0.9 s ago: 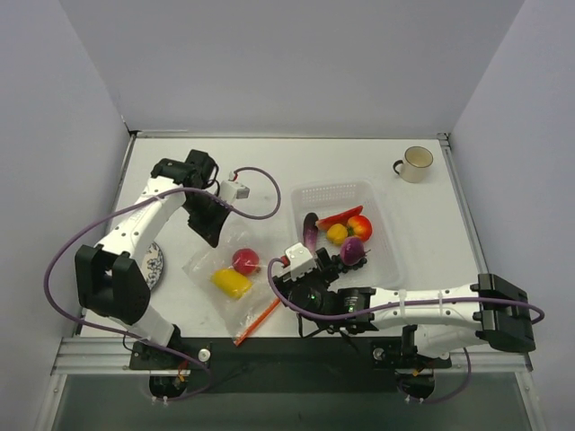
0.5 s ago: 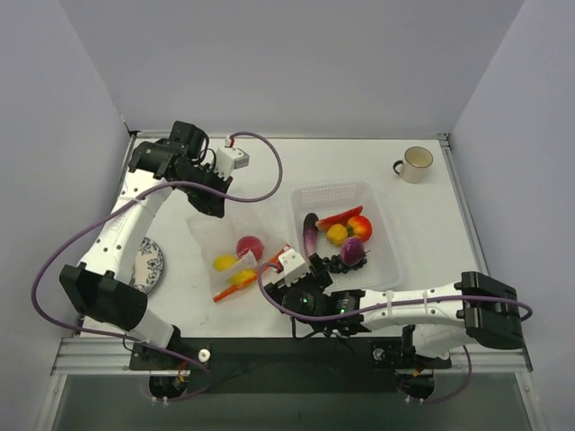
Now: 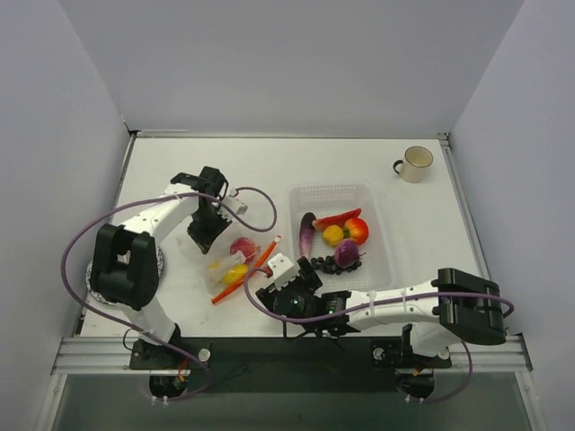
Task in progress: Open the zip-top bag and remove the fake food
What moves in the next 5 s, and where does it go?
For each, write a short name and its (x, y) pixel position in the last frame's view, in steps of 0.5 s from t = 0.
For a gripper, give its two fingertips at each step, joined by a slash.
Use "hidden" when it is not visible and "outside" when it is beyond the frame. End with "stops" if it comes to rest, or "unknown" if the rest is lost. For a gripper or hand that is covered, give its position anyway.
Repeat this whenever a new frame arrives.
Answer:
yellow toy mango: (232, 273) (231, 271) (230, 272) (228, 273) (224, 271) (221, 270) (223, 270) (270, 257) (329, 256) (332, 258) (334, 255)
round red toy fruit: (243, 249) (242, 248) (241, 248) (241, 249) (240, 248) hidden hidden (239, 249) (240, 251) (240, 251) (230, 244)
clear plastic basket: (341, 238) (319, 227) (324, 222) stops
purple toy eggplant: (307, 236) (287, 227) (291, 222) stops
red toy watermelon slice: (337, 219) (316, 207) (320, 200) (322, 197) (322, 197) (322, 197) (322, 197) (321, 195) stops
small yellow toy lemon: (333, 235) (312, 225) (315, 217) (316, 213) (316, 213) (316, 213) (316, 213) (315, 211) (313, 206) stops
red-orange toy apple: (356, 231) (334, 222) (338, 214) (340, 210) stops
purple toy onion: (347, 252) (319, 235) (324, 227) (327, 224) (327, 224) (327, 224) (327, 224) (326, 224) (321, 224) stops
dark toy grape bunch: (335, 265) (315, 254) (319, 247) (322, 243) stops
robot's right gripper: (271, 293)/(297, 274) (252, 283)/(276, 262) (280, 268)/(306, 255) (233, 287)/(255, 262) (230, 285)/(250, 260) (219, 293)/(237, 268) (231, 287)/(241, 273) (292, 244)/(309, 235) (288, 247)/(319, 230) (239, 296)/(257, 269) (231, 272)/(253, 249)

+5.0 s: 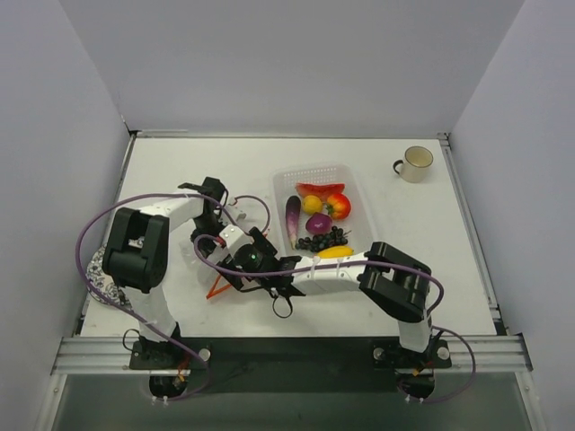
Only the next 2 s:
round red toy fruit: (229, 243) (216, 242) (243, 249) (303, 223) hidden
robot's left gripper: (208, 259)/(208, 259) (208, 260)/(208, 260) (208, 260)/(208, 260) (208, 247)/(225, 259) (210, 189)/(234, 205)
robot's right gripper: (231, 271)/(253, 249) (225, 270)/(244, 250) (243, 266)/(260, 248) (308, 232)/(340, 223) (321, 222)/(357, 215)

